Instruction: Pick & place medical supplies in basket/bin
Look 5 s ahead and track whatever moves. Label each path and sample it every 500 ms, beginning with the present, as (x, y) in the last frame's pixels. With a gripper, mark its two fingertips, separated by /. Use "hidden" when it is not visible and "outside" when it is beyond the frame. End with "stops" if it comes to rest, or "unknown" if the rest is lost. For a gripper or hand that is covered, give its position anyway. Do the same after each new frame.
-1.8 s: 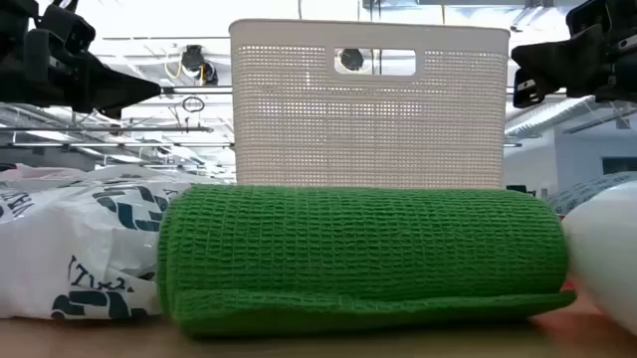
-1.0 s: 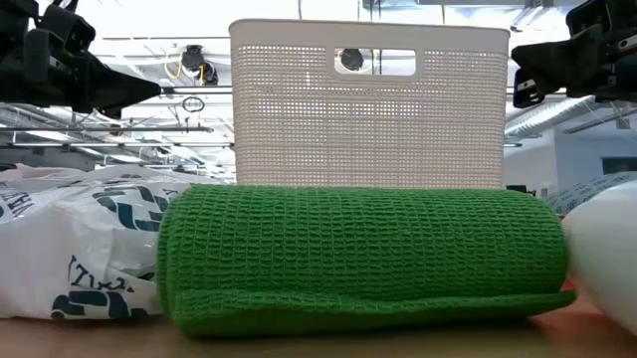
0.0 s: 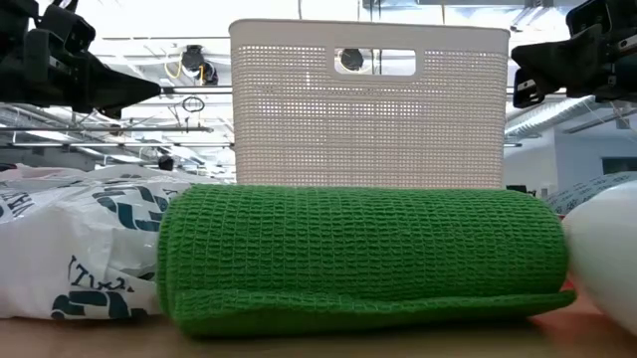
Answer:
white printed plastic bag: (88, 243) (88, 243) (88, 243) (88, 243) (88, 243) (88, 243) (88, 243) (88, 243) (88, 243) (86, 223) (85, 199)
robot's left gripper: (161, 91)/(159, 89) (161, 91)/(159, 90) (161, 91)/(159, 89) (160, 87)/(158, 84) (160, 67)/(158, 63) (171, 4)/(168, 1) (197, 42)/(176, 16) (166, 121)/(105, 70) (170, 191)/(98, 150) (166, 225)/(109, 203) (112, 206)/(109, 205)
robot's right gripper: (516, 62)/(516, 62) (516, 62)/(516, 62) (516, 61)/(516, 61) (516, 61)/(516, 61) (516, 47)/(516, 47) (520, 22)/(520, 22) (518, 36)/(518, 36) (515, 32)/(515, 32) (515, 34)/(515, 34) (515, 35)/(515, 35) (514, 40)/(514, 40)

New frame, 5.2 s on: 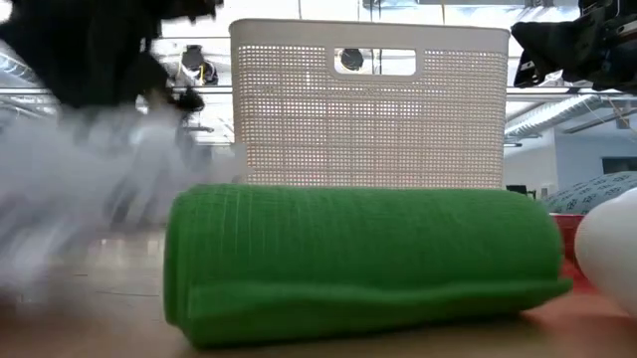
white printed plastic bag: (85, 189) (67, 27) (146, 22) (183, 35) (219, 32) hidden hidden hidden hidden hidden hidden
robot's left gripper: (120, 133)/(120, 133) outside outside (177, 15)/(177, 15) outside (348, 93)/(348, 93) (360, 165)/(360, 165) (356, 191)/(356, 191) (327, 55)/(326, 48) (234, 12)/(234, 12) (201, 78)/(201, 78)
robot's right gripper: (514, 40)/(514, 40) (514, 38)/(514, 38) (517, 25)/(517, 25) (514, 37)/(514, 37) (518, 19)/(518, 19) (515, 30)/(515, 30) (514, 36)/(514, 36) (514, 36)/(514, 36) (514, 35)/(514, 35) (514, 34)/(514, 34) (516, 24)/(516, 24)

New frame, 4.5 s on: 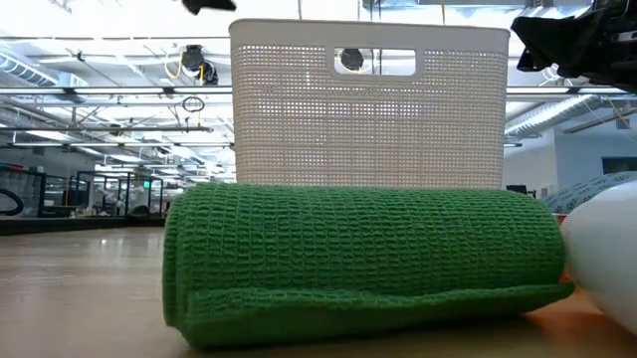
robot's left gripper: (234, 12)/(234, 12) (201, 78)/(201, 78) (191, 113)/(191, 113) (193, 117)/(192, 116) (192, 119)/(191, 118) (193, 119)/(192, 118) (193, 119)/(192, 117) (192, 120)/(192, 117) (189, 135)/(188, 133) stops
robot's right gripper: (514, 34)/(514, 34) (516, 24)/(516, 24) (517, 30)/(517, 30) outside outside outside outside outside outside outside outside

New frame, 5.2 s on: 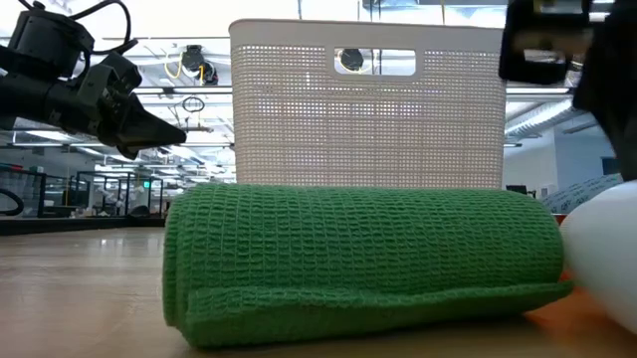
small orange pill bottle: hidden hidden hidden (479, 6) (421, 11) (363, 17) hidden hidden hidden hidden hidden
robot's left gripper: (188, 138)/(188, 136) (187, 142)/(186, 140) (187, 141)/(187, 139) (190, 133)/(190, 131) (195, 88)/(194, 87) (195, 85)/(194, 85) (194, 80)/(194, 79) (195, 84)/(194, 84) (195, 86)/(194, 85) stops
robot's right gripper: outside outside outside outside/(477, 1) outside (365, 13)/(367, 16) (338, 126)/(335, 127) (348, 172)/(346, 170) (360, 215)/(356, 212) (355, 201)/(351, 198) (352, 133)/(350, 129)

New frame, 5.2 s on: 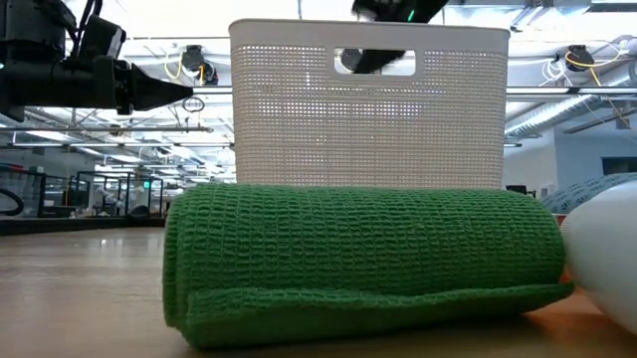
robot's left gripper: (195, 91)/(195, 91) (195, 97)/(195, 97) (195, 92)/(195, 92) (195, 92)/(195, 91) (195, 90)/(195, 90) (195, 91)/(195, 90) (201, 75)/(201, 74) outside outside (392, 29)/(401, 0) outside
robot's right gripper: (355, 68)/(354, 69) (417, 17)/(417, 17) (454, 38)/(454, 38) (467, 61)/(467, 61) (468, 61)/(468, 61) (468, 59)/(468, 59) (467, 64)/(467, 64) (460, 73)/(460, 73) (458, 76)/(458, 76) (460, 73)/(460, 73) (461, 72)/(461, 72)

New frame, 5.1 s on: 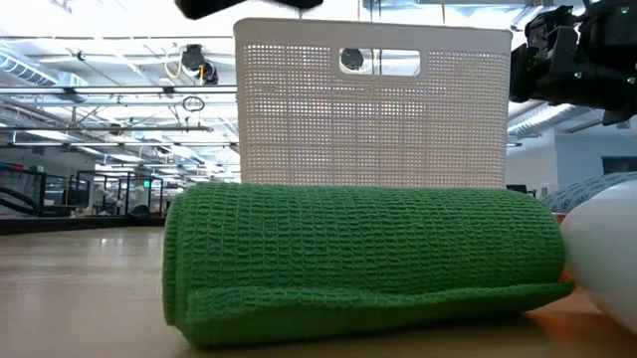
green bandage roll: (362, 262) (362, 262) (362, 262) (318, 234) hidden hidden hidden hidden (184, 29) (225, 8) (279, 3)
white gauze roll: (612, 255) (612, 255) (612, 255) (627, 251) hidden (634, 247) (620, 250) (602, 255) (593, 259) (618, 251) (628, 247)
robot's left gripper: outside (316, 149)/(344, 0) (317, 300)/(346, 302) (303, 307)/(294, 295) outside outside outside outside (191, 46)/(190, 44) (226, 2)/outside (338, 40)/(338, 36)

